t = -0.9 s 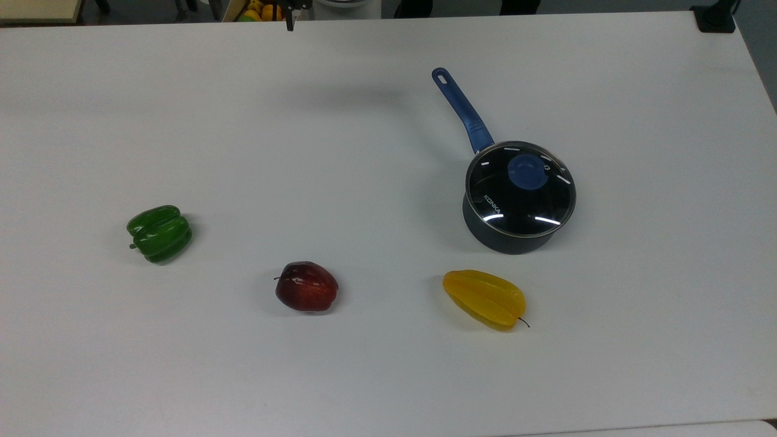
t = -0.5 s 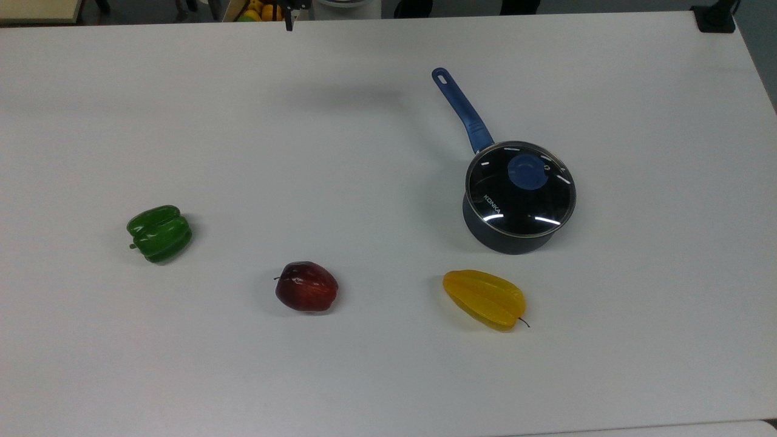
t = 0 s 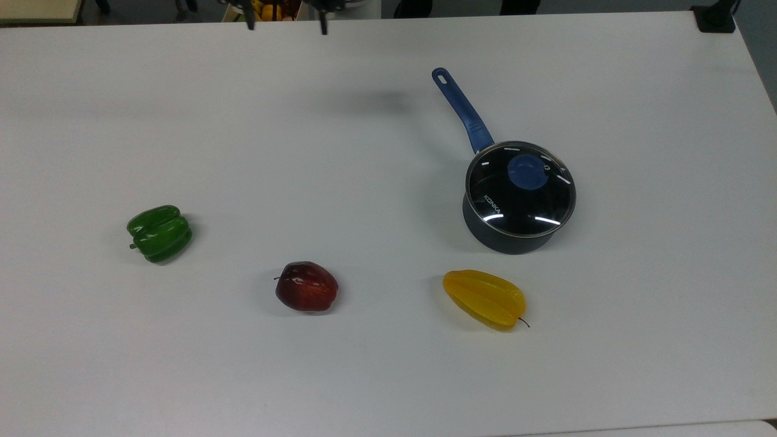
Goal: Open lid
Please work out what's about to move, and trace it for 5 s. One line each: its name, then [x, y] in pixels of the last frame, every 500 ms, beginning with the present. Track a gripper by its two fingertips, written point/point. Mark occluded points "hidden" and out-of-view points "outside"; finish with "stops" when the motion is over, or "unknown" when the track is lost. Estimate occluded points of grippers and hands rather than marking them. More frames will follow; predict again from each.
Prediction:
glass lid with blue knob: [521, 189] [521, 189] [521, 189] [521, 189] [521, 189] [521, 189] [521, 189] [521, 189] [520, 190] [519, 191] [504, 186]
gripper: [255, 26]/[321, 31] [390, 55]/[456, 48] [481, 100]/[544, 88] [495, 147]/[554, 138] [495, 168]/[552, 161] [504, 165]/[560, 158] [499, 173]/[548, 167] [497, 174]/[545, 170] [503, 175]/[543, 172] [507, 175]/[542, 172] [511, 161]/[549, 159]

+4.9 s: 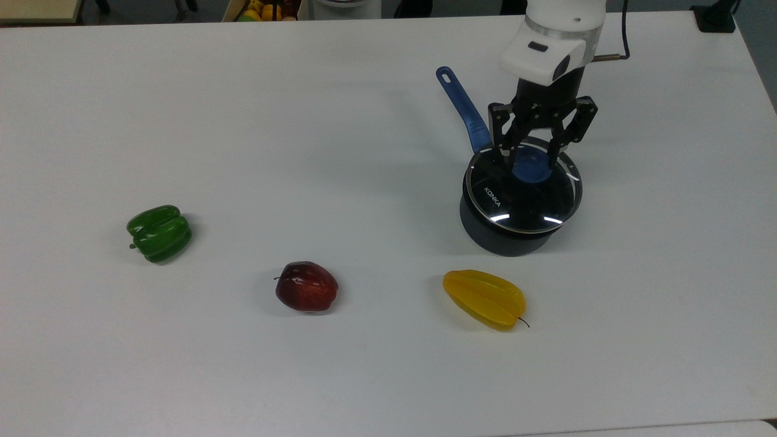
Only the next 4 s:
glass lid with blue knob: [524, 186] [444, 187] [308, 179] [261, 188] [260, 196] stops
gripper: [512, 166]/[549, 164] [438, 163]/[478, 166] [283, 158]/[319, 170] [231, 164]/[263, 176] [246, 177]/[277, 187] [245, 177]/[287, 190] [223, 149]/[277, 168] [264, 103]/[324, 122] [271, 29]/[336, 36]

